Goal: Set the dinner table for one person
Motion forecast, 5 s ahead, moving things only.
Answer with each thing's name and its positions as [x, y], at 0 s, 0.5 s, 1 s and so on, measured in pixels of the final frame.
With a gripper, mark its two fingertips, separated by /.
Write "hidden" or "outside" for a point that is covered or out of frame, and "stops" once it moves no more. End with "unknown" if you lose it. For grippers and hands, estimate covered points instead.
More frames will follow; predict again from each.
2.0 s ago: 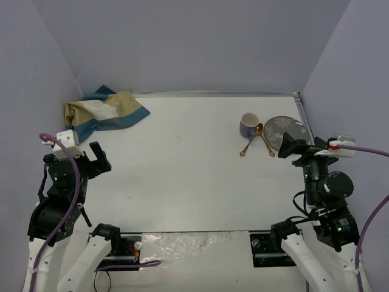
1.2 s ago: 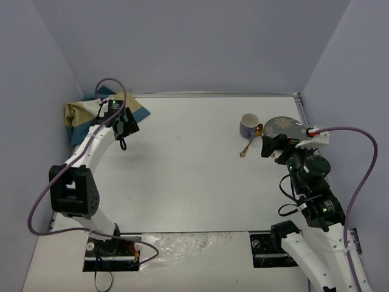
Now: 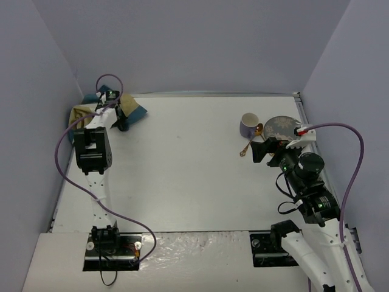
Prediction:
blue and tan checked placemat: [105, 114] [131, 132] [156, 148] [156, 148] [156, 148] [156, 148] [156, 148] [157, 137] [162, 135] [160, 133] [147, 107]
robot's left gripper: [122, 124]/[122, 124] [155, 135]/[159, 134] [141, 151]/[162, 145] [118, 195]/[136, 184] [121, 203]/[137, 191] [125, 200]/[133, 194] [130, 196]/[130, 196] [103, 141]/[103, 141] [95, 133]/[95, 133] [100, 127]/[100, 127] [82, 96]/[82, 96]
robot's right gripper: [252, 143]/[273, 143] [242, 143]/[263, 143] [214, 153]/[233, 150] [200, 150]/[219, 147] [205, 148]/[222, 147] [207, 149]/[218, 148] [211, 149]/[211, 149] [214, 107]/[214, 107] [226, 91]/[226, 91] [209, 81]/[209, 81] [203, 65]/[203, 65]

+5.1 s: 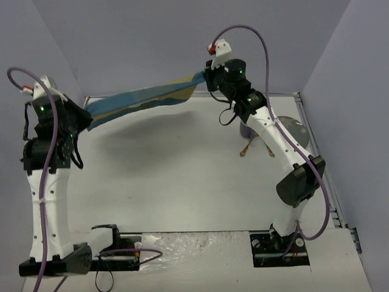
blue and tan checked placemat: [145, 101] [153, 147] [157, 153] [157, 153] [159, 153] stops
robot's left gripper: [87, 113]/[87, 113] [118, 187]/[119, 187] [107, 184]/[123, 168] [120, 160]/[128, 153] [117, 166]/[122, 162] [111, 167]/[116, 162] [135, 134]/[146, 126] [179, 129]/[188, 124] [183, 131]/[191, 126] [171, 123]/[180, 118] [152, 120]/[162, 115]
robot's right gripper: [204, 74]/[204, 74] [210, 143]/[210, 143] [209, 136]/[224, 132] [201, 138]/[210, 138] [208, 150]/[213, 151] [211, 148]/[217, 149] [199, 137]/[207, 138] [194, 145]/[201, 146] [194, 149]/[201, 150] [195, 150]/[202, 150] [196, 147]/[205, 147]

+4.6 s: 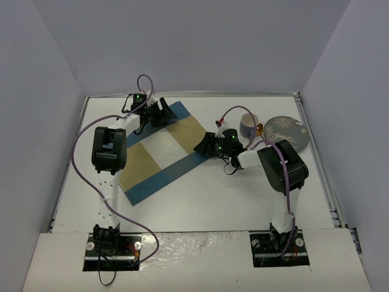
blue and tan checked placemat: [159, 152] [161, 151] [162, 150] [160, 150] [154, 146] [151, 142] [149, 143] [148, 145] [147, 147] stops
robot's left gripper: [170, 122]/[178, 117] [149, 120]/[159, 115] [147, 141]/[164, 136] [145, 147]/[162, 141] [133, 143]/[150, 136] [132, 138]/[149, 133] [130, 139]/[147, 134] [129, 141]/[147, 136] [129, 144]/[146, 138] [115, 122]/[136, 116] [113, 149]/[135, 147]
robot's right gripper: [195, 150]/[202, 150] [196, 147]/[206, 146] [205, 129]/[223, 127] [219, 138]/[240, 136] [222, 140]/[242, 139] [222, 142]/[243, 140] [222, 142]/[243, 140] [222, 141]/[243, 141] [223, 141]/[243, 140] [246, 131]/[266, 137] [280, 144]/[293, 160]

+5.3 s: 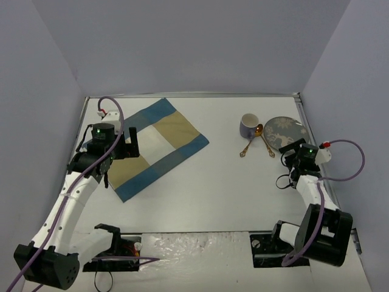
grey reindeer plate: [286, 134] [286, 134] [287, 134] [287, 133] [287, 133] [290, 132] [297, 117] [250, 94] [179, 115] [152, 137] [148, 140]
robot's left gripper: [114, 148]/[137, 146] [111, 148]/[134, 146] [110, 148]/[133, 147] [109, 149]/[132, 147] [109, 149]/[133, 147] [109, 149]/[132, 147] [109, 149]/[132, 147] [108, 149]/[131, 147] [104, 150]/[127, 146] [101, 150]/[124, 145] [101, 150]/[124, 145]
robot's right gripper: [283, 149]/[292, 167] [283, 146]/[288, 164] [285, 139]/[285, 155] [287, 138]/[286, 150] [286, 148]/[286, 149] [289, 147]/[289, 147] [296, 133]/[296, 133] [262, 108]/[262, 108] [195, 122]/[195, 122] [167, 142]/[167, 142] [161, 146]/[161, 146]

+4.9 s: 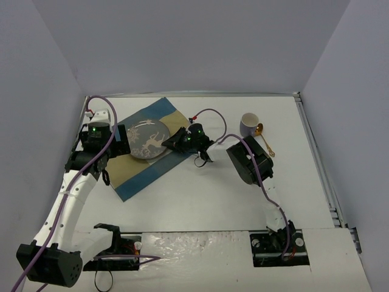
purple mug: [249, 126] [249, 126] [249, 126] [249, 126] [249, 126] [249, 126] [249, 126] [249, 125] [231, 122] [205, 126] [189, 138]
robot's left gripper: [101, 150]/[124, 145] [100, 150]/[124, 145] [100, 150]/[124, 145] [103, 150]/[126, 146] [107, 151]/[129, 147] [107, 151]/[130, 147] [107, 151]/[130, 147] [108, 151]/[131, 148] [125, 142]/[147, 140] [153, 133]/[173, 132] [167, 131]/[181, 131]
robot's right gripper: [161, 145]/[161, 145] [161, 148]/[161, 148] [157, 143]/[164, 149] [174, 137]/[188, 140] [233, 126]/[249, 128] [249, 133]/[263, 134] [246, 134]/[255, 134] [249, 133]/[250, 133] [241, 132]/[243, 132] [207, 135]/[208, 134] [193, 149]/[194, 147]

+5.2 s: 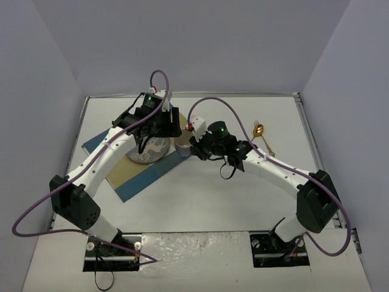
purple mug: [184, 143] [183, 142] [183, 142] [182, 142] [180, 141] [176, 131] [168, 108] [163, 101] [162, 101] [163, 106] [163, 106]
robot's left gripper: [169, 133]/[181, 133] [172, 134]/[179, 134] [174, 134]/[177, 134] [176, 135]/[176, 135] [173, 135]/[173, 135] [167, 125]/[167, 125] [155, 97]/[155, 97] [154, 98]/[154, 98] [155, 97]/[155, 97] [156, 101]/[156, 101] [155, 102]/[155, 101]
robot's right gripper: [192, 150]/[193, 149] [191, 150]/[192, 149] [191, 150]/[192, 149] [191, 150]/[192, 148] [185, 151]/[193, 140] [188, 147]/[203, 130] [200, 147]/[218, 131] [201, 152]/[218, 137] [200, 154]/[217, 140] stops

